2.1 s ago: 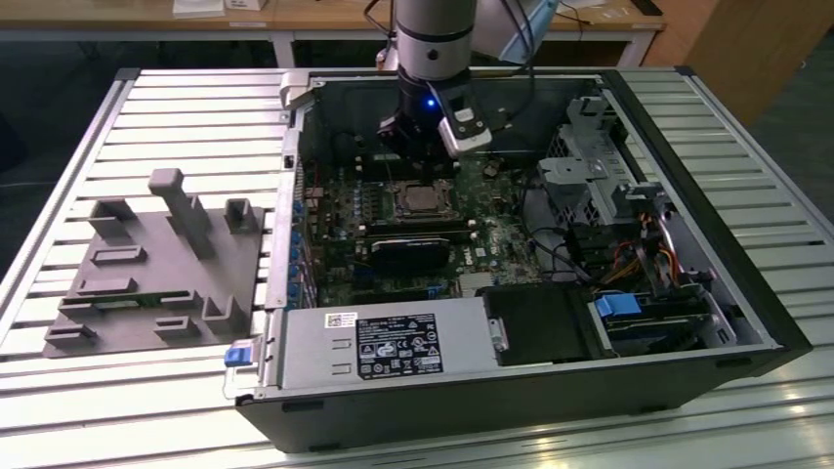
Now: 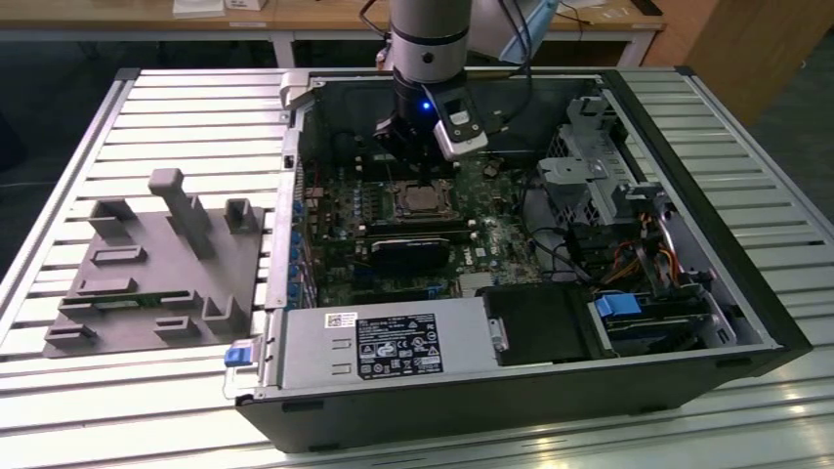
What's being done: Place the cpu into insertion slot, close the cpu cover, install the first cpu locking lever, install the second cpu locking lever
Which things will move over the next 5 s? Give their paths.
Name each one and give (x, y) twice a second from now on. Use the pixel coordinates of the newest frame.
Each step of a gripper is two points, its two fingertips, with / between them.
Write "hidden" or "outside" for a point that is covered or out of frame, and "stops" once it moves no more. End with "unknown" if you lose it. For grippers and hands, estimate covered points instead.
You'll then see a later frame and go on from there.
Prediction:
gripper: (425, 187)/(425, 187) (420, 188)/(419, 188) (410, 189)/(410, 189) (401, 189)/(401, 189) (391, 190)/(391, 190) (387, 189)/(387, 189) (384, 186)/(384, 186) (379, 180)/(379, 180) (377, 173)/(377, 173) stops

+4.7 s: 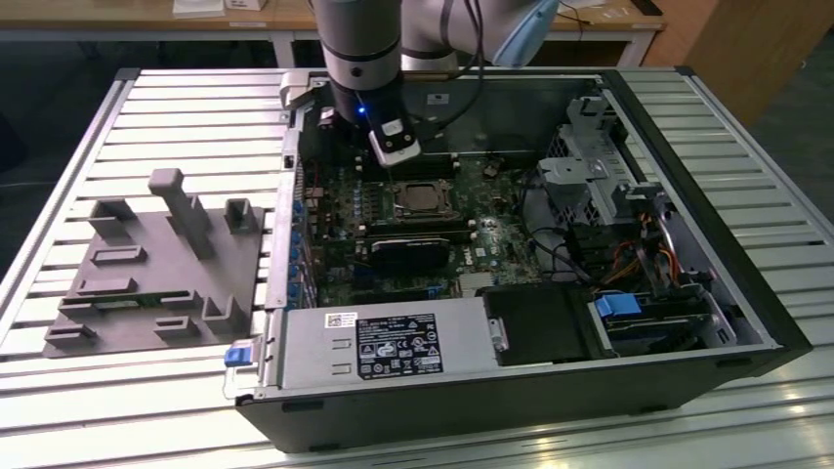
metal cpu locking lever: (380, 171) (383, 169) (390, 168) (395, 167) (400, 169) (405, 171) (410, 173) stops
gripper: (377, 168)/(377, 168) (381, 168)/(381, 168) (388, 167)/(387, 167) (395, 167)/(394, 167) (401, 166)/(400, 166) (401, 166)/(401, 166) (403, 167)/(403, 167) (406, 168)/(406, 168) (411, 168)/(411, 168) (416, 168)/(416, 168) (420, 167)/(420, 167)

